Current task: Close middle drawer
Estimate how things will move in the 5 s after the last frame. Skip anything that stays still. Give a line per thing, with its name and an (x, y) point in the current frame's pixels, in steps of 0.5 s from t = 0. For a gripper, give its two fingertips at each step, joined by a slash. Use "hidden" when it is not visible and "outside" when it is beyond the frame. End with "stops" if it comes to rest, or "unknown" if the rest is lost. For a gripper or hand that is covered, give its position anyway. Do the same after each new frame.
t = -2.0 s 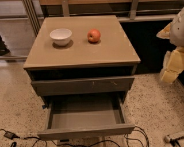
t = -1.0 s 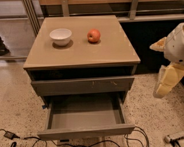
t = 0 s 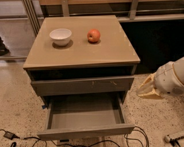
robot gripper: (137, 92)/(138, 94) (131, 101)/(132, 104) (130, 101)/(131, 104) (123, 115)/(124, 118) (114, 129)/(115, 131) (107, 137)/(108, 139) (105, 135)/(105, 138) (104, 134)/(105, 136) (104, 133)/(104, 135) (104, 133)/(104, 135) (104, 132)/(103, 137)

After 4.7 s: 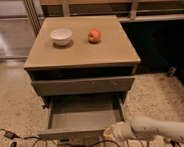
grey middle drawer: (86, 116) (86, 116) (86, 116) (86, 110) (85, 103) (85, 101) stops
robot gripper: (103, 133)/(104, 135) (104, 132)/(103, 138) (104, 131)/(102, 140) (104, 123)/(100, 141) (103, 115)/(99, 128) (100, 107)/(98, 114) (101, 97)/(95, 114) (105, 96)/(96, 121) (107, 100)/(99, 126) (106, 105)/(100, 127) (101, 109)/(97, 121)

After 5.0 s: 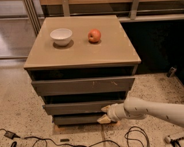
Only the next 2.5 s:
robot gripper: (101, 109)/(97, 121) (99, 111)/(98, 116) (100, 109)/(97, 121) (102, 105)/(96, 128) (99, 103)/(93, 129) (97, 104)/(92, 129)

